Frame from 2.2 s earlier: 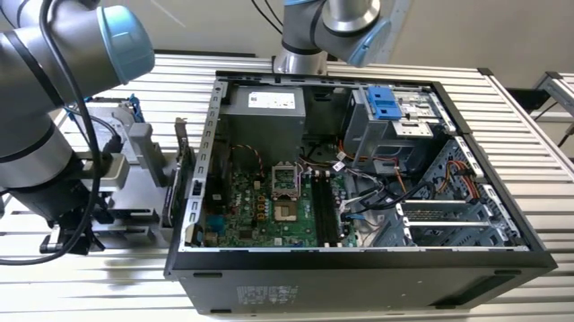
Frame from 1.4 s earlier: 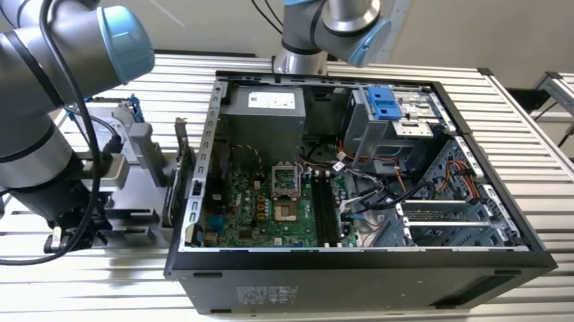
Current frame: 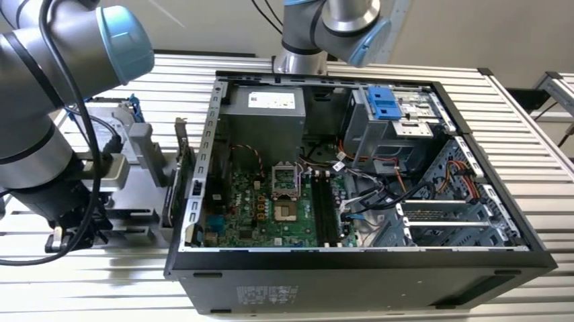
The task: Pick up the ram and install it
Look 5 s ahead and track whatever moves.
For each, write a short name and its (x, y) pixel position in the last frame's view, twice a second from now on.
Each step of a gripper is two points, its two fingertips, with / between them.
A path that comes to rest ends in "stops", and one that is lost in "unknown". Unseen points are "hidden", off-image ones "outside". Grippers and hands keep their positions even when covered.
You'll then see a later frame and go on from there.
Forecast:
gripper: (91, 259)/(108, 208) (91, 259)/(108, 208) (103, 236)/(103, 236) stops

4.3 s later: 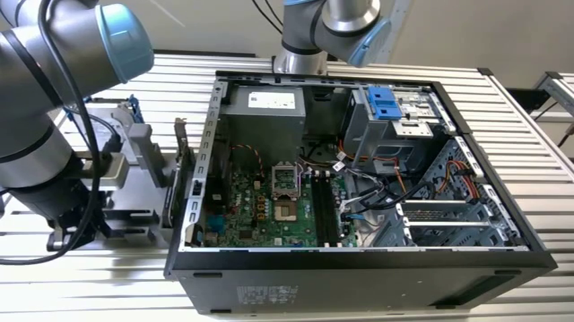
RAM stick: (99, 233) (97, 231) (95, 229) (93, 226) (92, 225) (91, 224) (90, 223) stops
gripper: (103, 235)/(103, 235) (102, 234)/(102, 234) (100, 232)/(100, 232) (99, 231)/(99, 231) (98, 230)/(98, 230) (97, 229)/(97, 229) (97, 228)/(97, 228) stops

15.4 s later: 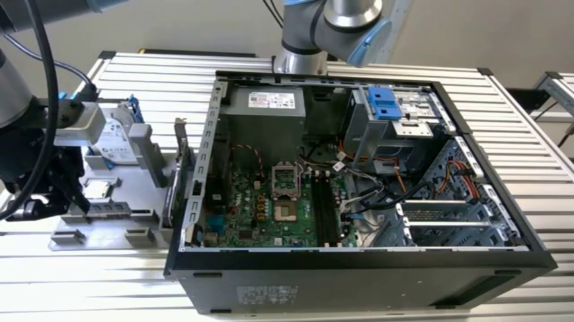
gripper: (81, 210)/(81, 210) (81, 210)/(81, 210) (80, 209)/(80, 209) (80, 208)/(80, 208) (79, 208)/(79, 208) (79, 207)/(79, 207) (78, 206)/(78, 206) (77, 205)/(77, 205) (76, 204)/(76, 204) stops

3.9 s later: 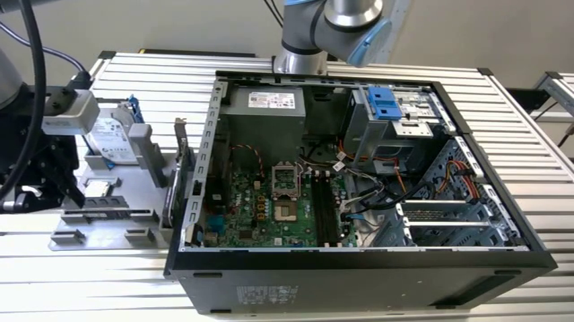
RAM stick: (74, 202) (73, 201) (72, 200) (71, 198) (71, 197) (70, 196) (69, 194) (68, 193) stops
gripper: (76, 204)/(76, 204) (75, 203)/(75, 203) (74, 201)/(74, 201) (73, 200)/(73, 200) (72, 199)/(72, 199) (70, 198)/(70, 198) (69, 197)/(69, 197) (68, 196)/(68, 196) stops

